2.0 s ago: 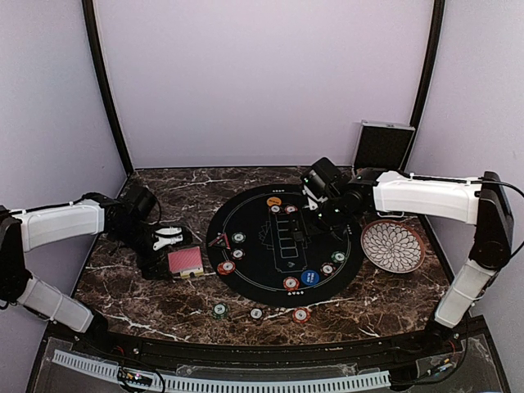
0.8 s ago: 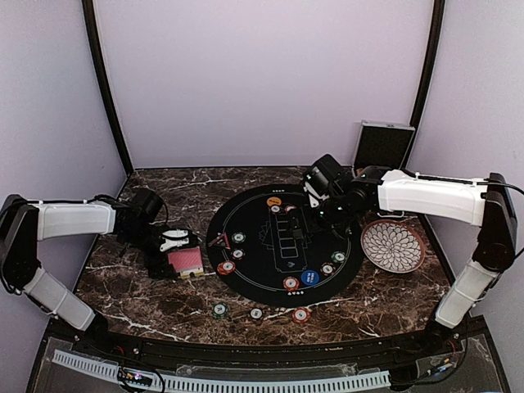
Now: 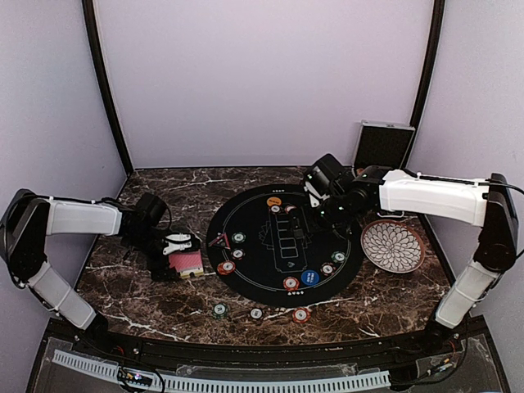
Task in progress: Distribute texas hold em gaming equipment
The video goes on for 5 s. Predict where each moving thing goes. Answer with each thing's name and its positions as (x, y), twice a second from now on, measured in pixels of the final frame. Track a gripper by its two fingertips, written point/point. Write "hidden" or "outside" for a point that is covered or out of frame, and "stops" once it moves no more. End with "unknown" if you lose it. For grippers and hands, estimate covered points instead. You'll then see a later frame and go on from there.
red-backed card deck: (185, 260) (185, 260) (185, 260) (184, 259) (183, 247) (188, 232) (194, 228) (200, 226) stops
red-backed playing card: (185, 260) (185, 260) (185, 260) (184, 258) (183, 246) (188, 231) (194, 226) (200, 224) stops
robot's left gripper: (175, 251)/(178, 280) (176, 254)/(178, 277) (175, 255)/(177, 275) (174, 254)/(177, 274) (173, 243)/(175, 264) (179, 227)/(182, 249) (185, 226)/(187, 249) (192, 223)/(193, 246) (193, 220)/(194, 244) (193, 200)/(196, 237) (201, 208)/(202, 243)
robot's right gripper: (289, 231)/(320, 226) (290, 231)/(319, 226) (290, 232)/(317, 228) (288, 234)/(314, 229) (281, 231)/(306, 229) (242, 222)/(265, 230) (213, 218)/(229, 230) (204, 221)/(216, 233) (205, 223)/(207, 227) stops

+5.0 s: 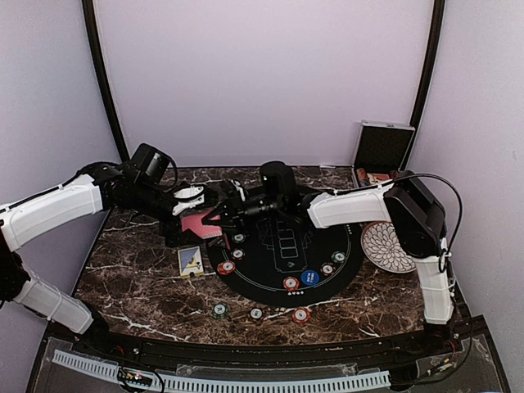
robot's left gripper: (201, 207)/(202, 243) (203, 217)/(204, 240) (203, 215)/(205, 239) (204, 216)/(207, 239) (204, 216)/(206, 241) (205, 211)/(209, 245) (207, 217)/(210, 242) (207, 218)/(209, 241) (204, 223)/(207, 246) stops
robot's right gripper: (203, 223)/(205, 227) (202, 220)/(204, 224) (201, 221)/(208, 229) (198, 224)/(201, 227) (200, 225)/(202, 227) (200, 226)/(203, 229) (201, 226)/(203, 229) (202, 225)/(207, 230) (202, 227)/(213, 236) (205, 226)/(216, 234) (211, 222)/(220, 229)

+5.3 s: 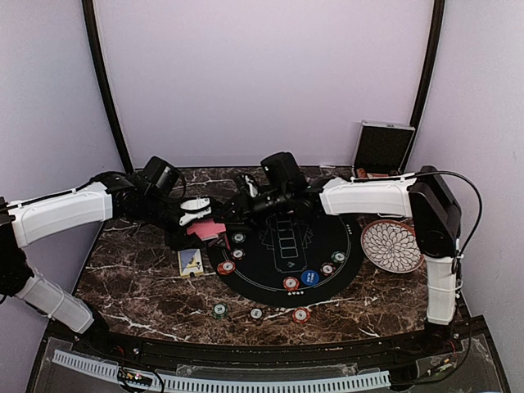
red-backed card deck: (204, 230) (204, 232) (204, 234) (202, 232) (196, 232) (194, 233) (193, 235) (192, 235) (194, 234) (196, 228) (199, 223)
red-backed playing card: (207, 228) (206, 230) (207, 232) (215, 227) (232, 220) (232, 221) (229, 224) stops
robot's left gripper: (200, 223)/(203, 246) (199, 226)/(202, 249) (199, 230)/(202, 252) (198, 228)/(201, 250) (191, 229)/(196, 250) (189, 230)/(194, 251) (188, 231)/(192, 253) (188, 231)/(192, 253) (190, 231)/(194, 252) (193, 225)/(197, 246) (196, 222)/(201, 243)
robot's right gripper: (216, 220)/(224, 225) (216, 220)/(221, 224) (215, 222)/(218, 225) (219, 227)/(219, 227) (245, 212)/(246, 213) (240, 219)/(240, 219) (231, 214)/(237, 220) (238, 213)/(253, 221) (222, 209)/(239, 220) (207, 219)/(222, 232) (201, 222)/(213, 236)

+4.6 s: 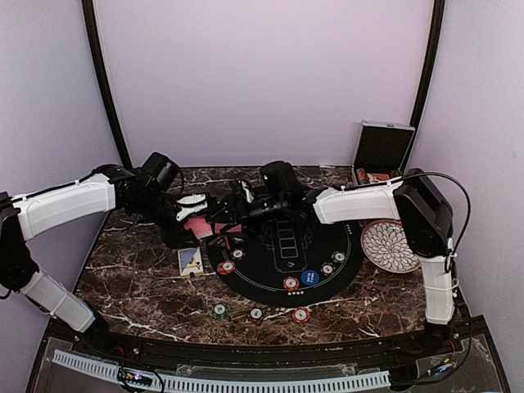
red-backed playing card: (196, 226) (200, 222) (201, 221) (207, 222) (212, 221) (223, 217) (265, 202) (291, 193) stops
robot's right gripper: (207, 220)/(221, 233) (200, 221)/(212, 236) (194, 222)/(205, 237) (206, 220)/(215, 231) (218, 220)/(222, 225) (231, 214)/(231, 214) (271, 196)/(272, 196) (295, 191)/(296, 191) (292, 186)/(294, 188) (295, 182)/(308, 192) (291, 167)/(305, 179)

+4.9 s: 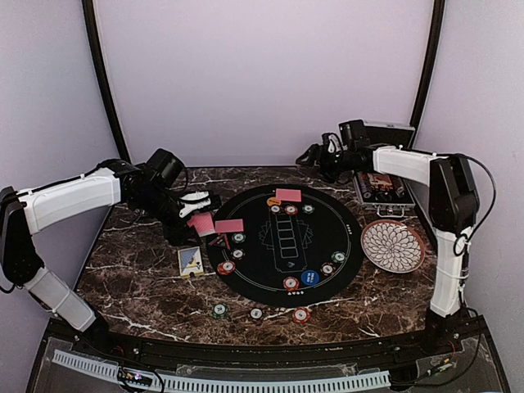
red-backed playing card: (200, 223) (201, 220) (202, 217) (203, 217) (205, 218) (206, 218) (209, 219) (213, 218) stops
robot's right gripper: (296, 163)/(310, 174) (243, 213)/(256, 225) (220, 220)/(230, 235) (216, 214)/(224, 230) (201, 216)/(208, 231) (199, 219)/(205, 232) (211, 218)/(216, 225) (216, 217)/(218, 220) (221, 216)/(226, 222) (224, 217)/(226, 220) (228, 216)/(228, 216)

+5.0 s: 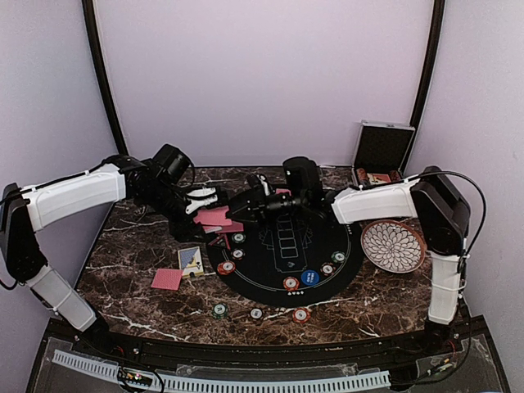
red-backed card deck: (206, 221) (203, 231) (201, 236) (201, 236) (201, 235) (204, 229) (206, 224) (209, 220) stops
red-backed playing card: (215, 216) (232, 223) (279, 244) (295, 255) (302, 260) stops
red-backed playing card: hidden (203, 230) (201, 235) (201, 236) (201, 234) (204, 228) (206, 224) (209, 219) (211, 218) (215, 220) (221, 221)
robot's left gripper: (202, 219)/(206, 240) (197, 229)/(201, 249) (195, 234)/(198, 254) (195, 235)/(198, 255) (195, 234)/(199, 255) (199, 226)/(203, 247) (201, 224)/(206, 244) stops
robot's right gripper: (228, 216)/(228, 216) (248, 219)/(248, 220) (292, 238)/(292, 238) (315, 254)/(318, 255) (299, 223)/(314, 232) (237, 217)/(249, 230) (221, 216)/(230, 231) (212, 216)/(221, 231) (204, 219)/(213, 233) (217, 218)/(224, 228) (229, 221)/(233, 226)

